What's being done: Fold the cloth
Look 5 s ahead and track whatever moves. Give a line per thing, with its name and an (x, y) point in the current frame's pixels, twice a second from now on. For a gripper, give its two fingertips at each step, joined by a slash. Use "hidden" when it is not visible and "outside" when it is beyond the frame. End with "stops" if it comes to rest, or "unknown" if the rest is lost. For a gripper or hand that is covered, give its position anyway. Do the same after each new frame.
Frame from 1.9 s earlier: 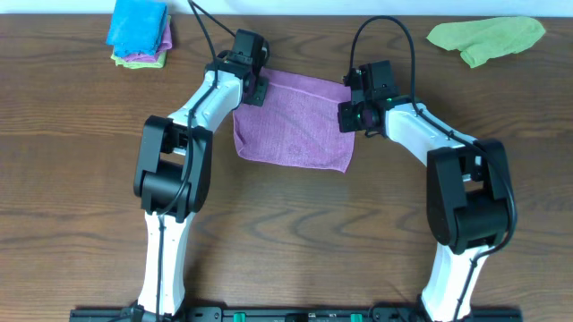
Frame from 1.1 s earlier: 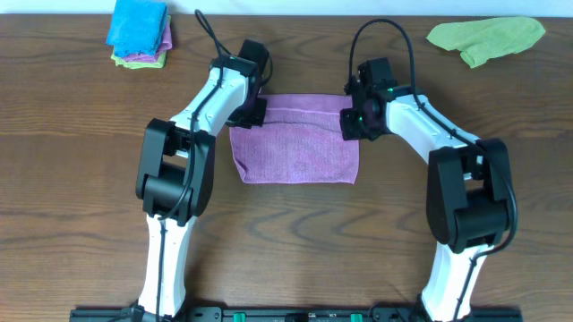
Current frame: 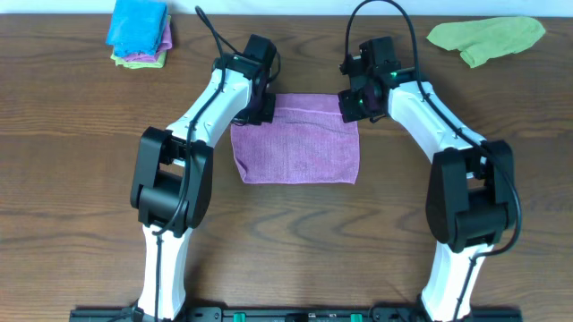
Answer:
robot's left gripper: (256, 119)/(256, 119) (258, 133)/(259, 133) (259, 133)/(260, 133) (259, 133)/(260, 133) (259, 133)/(260, 133) (259, 132)/(260, 133) (255, 131)/(256, 131) stops
robot's right gripper: (348, 109)/(348, 109) (343, 115)/(343, 115) (332, 121)/(332, 121) (331, 106)/(331, 106) (331, 104)/(331, 104) (318, 93)/(338, 88) (325, 74)/(345, 70) (343, 91)/(354, 89) (348, 95)/(358, 95) (343, 96)/(354, 96) (342, 96)/(349, 97)

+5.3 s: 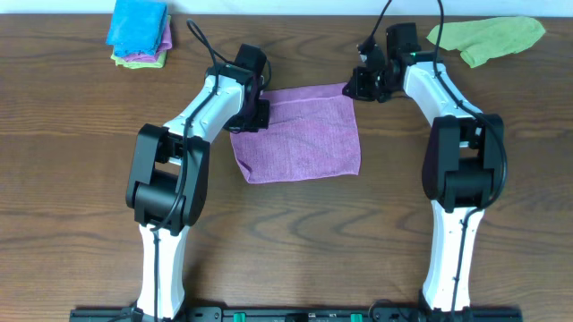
purple cloth: (296, 134) (298, 130) (299, 126) (298, 123) stops
robot's left gripper: (254, 127)/(254, 127) (254, 127)/(254, 127) (248, 97)/(255, 97) (248, 82)/(255, 82) (242, 82)/(250, 82) (225, 77)/(239, 77) (209, 81)/(221, 79) (239, 131)/(243, 131) (212, 163)/(224, 162) (238, 165)/(256, 160) (249, 171)/(265, 165)
robot's right gripper: (345, 91)/(345, 91) (339, 66)/(339, 66) (342, 65)/(342, 65) (342, 66)/(343, 66) (331, 57)/(348, 65) (345, 62)/(365, 69) (370, 93)/(390, 95) (376, 124)/(395, 124) (387, 132)/(415, 127) (364, 151)/(380, 152) (359, 151)/(375, 154)

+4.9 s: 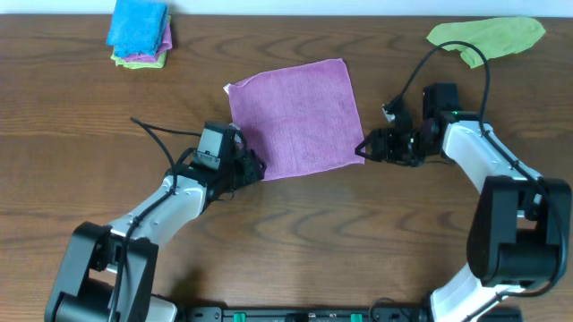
purple cloth: (297, 120) (297, 120) (296, 121) (294, 121) (293, 122) (293, 122) (292, 122) (290, 101) (288, 92) (287, 81) (286, 79)
robot's left gripper: (249, 171)/(266, 164) (249, 176)/(264, 170) (257, 172)/(258, 171) (249, 174)/(250, 174) (245, 173)/(246, 173) (245, 173)/(246, 173) (246, 169)/(247, 168) (232, 118)/(232, 118) (231, 87)/(231, 87) (225, 49)/(226, 49) (231, 72)/(231, 72)
robot's right gripper: (358, 152)/(374, 155) (358, 150)/(374, 154) (359, 151)/(374, 155) (357, 158)/(371, 163) (353, 161)/(365, 166) (348, 161)/(353, 163) (347, 162)/(347, 162) (348, 120)/(348, 120) (340, 93)/(340, 93) (338, 58)/(338, 58) (340, 70)/(340, 70)

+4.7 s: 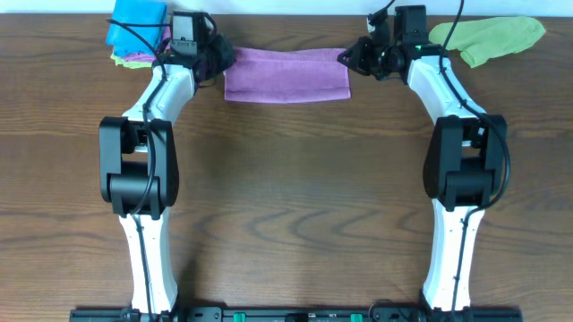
purple cloth: (286, 76) (286, 81) (286, 83) (286, 83) (286, 83) (287, 83) (288, 84) (288, 84) (288, 84) (287, 85) (318, 92)
robot's left gripper: (229, 52)/(230, 52) (230, 77)/(230, 77) (223, 89)/(235, 84) (221, 58)/(222, 58) (239, 70)/(240, 70) (237, 78)/(238, 78) (238, 82)/(239, 82) (239, 82)/(239, 82) (239, 82)/(239, 82) (239, 82)/(240, 82) (234, 34)/(235, 34)
robot's right gripper: (340, 58)/(340, 58) (339, 77)/(339, 77) (336, 83)/(345, 89) (357, 76)/(357, 76) (348, 72)/(348, 72) (350, 76)/(350, 76) (354, 58)/(374, 69) (345, 64)/(359, 77) (336, 71)/(349, 83) (335, 83)/(335, 83) (354, 91)/(354, 91)

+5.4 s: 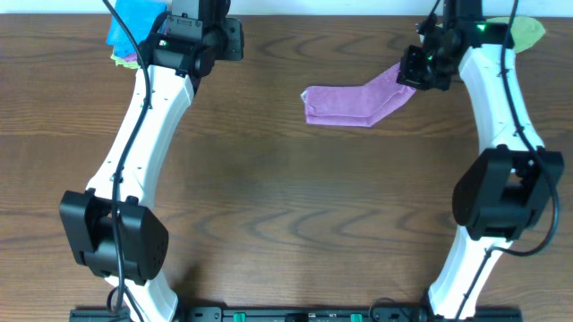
purple cloth: (360, 101) (344, 106) stops
robot's left gripper: (228, 30)/(229, 30) (222, 15)/(223, 15) (217, 18)/(218, 18) (216, 19)/(217, 19) (192, 30)/(198, 30) (257, 76)/(279, 73) (285, 93)/(305, 90) (295, 93)/(316, 91) (296, 99)/(319, 95) (297, 98)/(317, 90) (309, 101)/(327, 92)
robot's right gripper: (398, 80)/(398, 80) (350, 88)/(350, 88) (338, 97)/(338, 97) (307, 101)/(324, 97) (318, 92)/(340, 90) (361, 77)/(385, 78) (373, 78)/(374, 78) (376, 98)/(376, 98) (389, 100)/(389, 100) (387, 105)/(387, 105) (381, 100)/(381, 100)

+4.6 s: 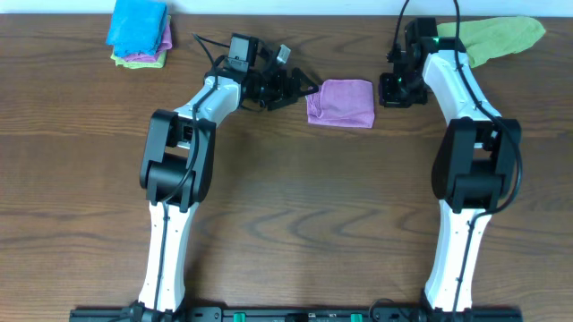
purple cloth: (340, 104) (340, 104) (339, 103) (336, 104) (322, 75) hidden (157, 4) (154, 3) (150, 2) (146, 2) (150, 7)
robot's left gripper: (298, 98)/(318, 90) (312, 103)/(330, 94) (315, 105)/(326, 99) (316, 104)/(321, 101) (312, 78)/(312, 77) outside outside outside outside outside (129, 1)/(129, 0)
robot's right gripper: (387, 104)/(387, 104) (377, 99)/(377, 99) (366, 100)/(366, 100) (357, 100)/(357, 100) (376, 95)/(376, 95) (398, 86)/(398, 86) (398, 88)/(398, 88) (395, 82)/(395, 82) (388, 77)/(388, 77) stops

